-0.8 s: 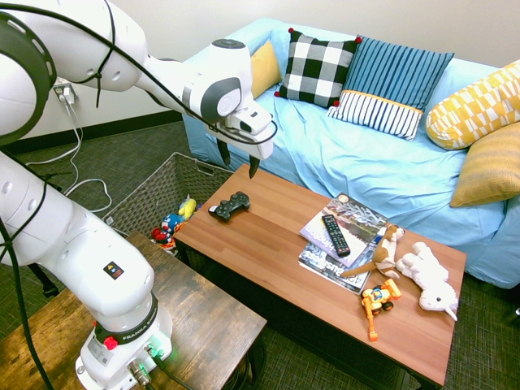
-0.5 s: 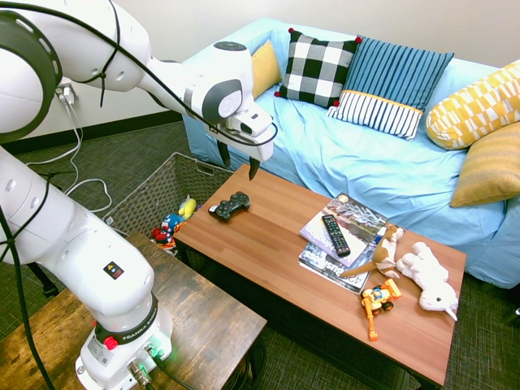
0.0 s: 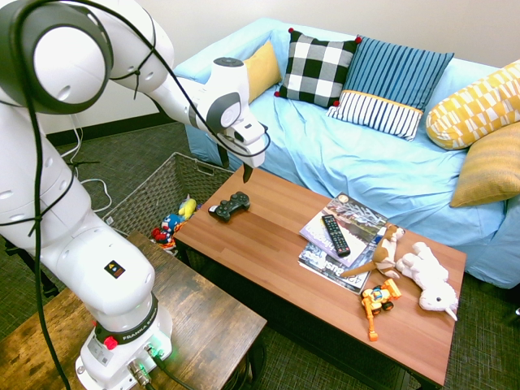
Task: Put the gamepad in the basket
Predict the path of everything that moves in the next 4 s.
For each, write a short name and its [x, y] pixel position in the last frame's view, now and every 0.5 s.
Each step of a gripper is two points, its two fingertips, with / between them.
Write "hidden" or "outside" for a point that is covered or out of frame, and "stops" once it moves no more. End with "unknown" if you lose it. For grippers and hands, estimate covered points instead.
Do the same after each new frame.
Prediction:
black gamepad: [229, 206] [229, 206] [229, 206] [230, 206] [230, 206] [231, 206] [212, 197] [191, 187] [171, 178]
gripper: [246, 180]/[229, 167] [239, 187]/[224, 175] [235, 199]/[221, 187] [239, 211]/[227, 201] [239, 211]/[227, 199] [240, 210]/[231, 201] [238, 193]/[229, 184] [215, 174]/[205, 166] [179, 177]/[169, 171]

